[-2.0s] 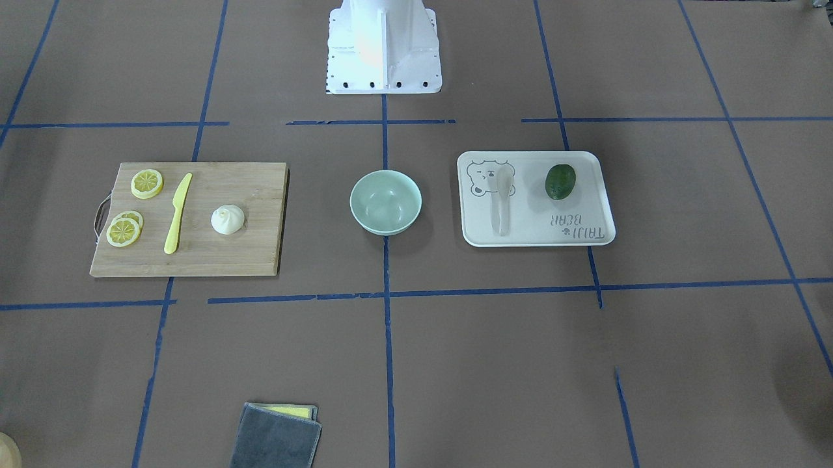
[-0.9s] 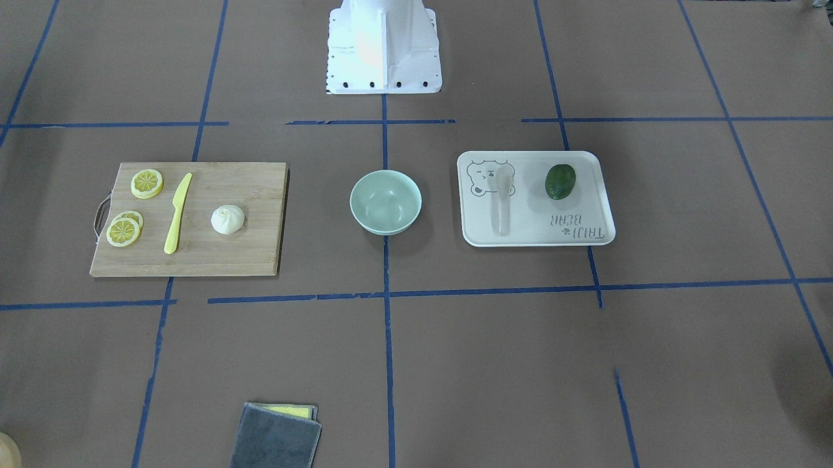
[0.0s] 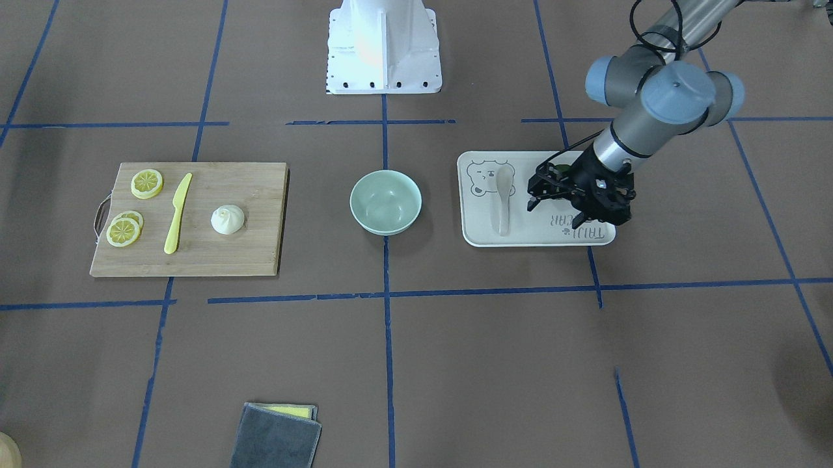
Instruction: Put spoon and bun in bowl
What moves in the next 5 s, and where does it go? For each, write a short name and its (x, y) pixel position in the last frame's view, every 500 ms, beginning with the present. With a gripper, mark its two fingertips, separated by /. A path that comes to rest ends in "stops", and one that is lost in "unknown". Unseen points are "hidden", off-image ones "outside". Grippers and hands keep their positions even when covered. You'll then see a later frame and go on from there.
white spoon: (504, 196) (504, 196) (504, 196) (504, 196) (503, 194) (497, 191) (440, 185) (408, 197) (389, 218) stops
robot's left gripper: (571, 226)/(530, 210) (533, 222)/(496, 211) (522, 221)/(490, 212) (517, 221)/(495, 215) (512, 220)/(500, 217) (500, 214)/(497, 213) (448, 202)/(445, 201) (399, 219)/(396, 218) (397, 226)/(379, 222) (449, 243)/(417, 235) (536, 248)/(501, 237)
robot's right gripper: outside outside outside outside outside outside outside outside (2, 198)/outside (97, 214)/(49, 227) (241, 210)/(195, 216)

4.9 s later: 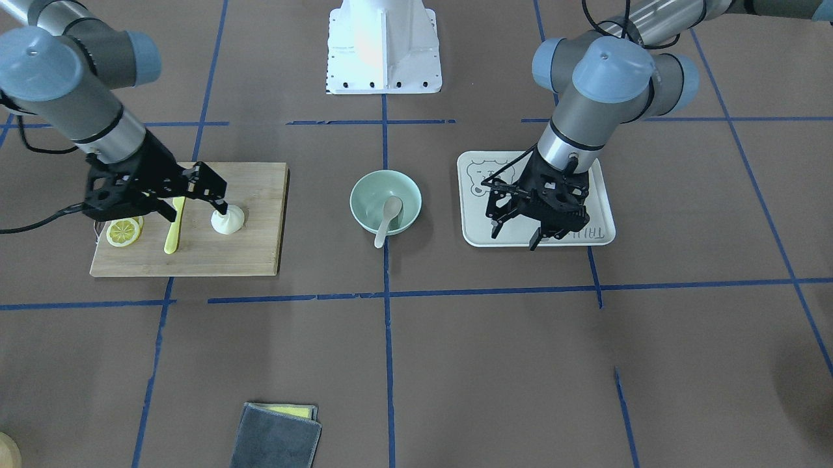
white bun: (228, 220) (228, 220) (228, 220) (228, 222) (246, 217) (271, 211) (316, 205) (360, 199) (396, 194) stops
robot's left gripper: (528, 249)/(493, 238) (546, 246)/(511, 235) (548, 246)/(510, 235) (549, 246)/(511, 235) (549, 246)/(510, 234) (563, 228)/(524, 215) (585, 216)/(546, 204) (587, 216)/(546, 203) (598, 219)/(556, 206) (716, 224)/(671, 208) outside
robot's right gripper: (222, 212)/(175, 219) (256, 208)/(214, 209) (252, 213)/(209, 213) (250, 221)/(211, 220) (232, 224)/(223, 224) (285, 208)/(274, 207) (367, 179)/(353, 178) (395, 198)/(373, 198) (379, 195)/(335, 194) (217, 209)/(167, 210) (17, 208)/outside

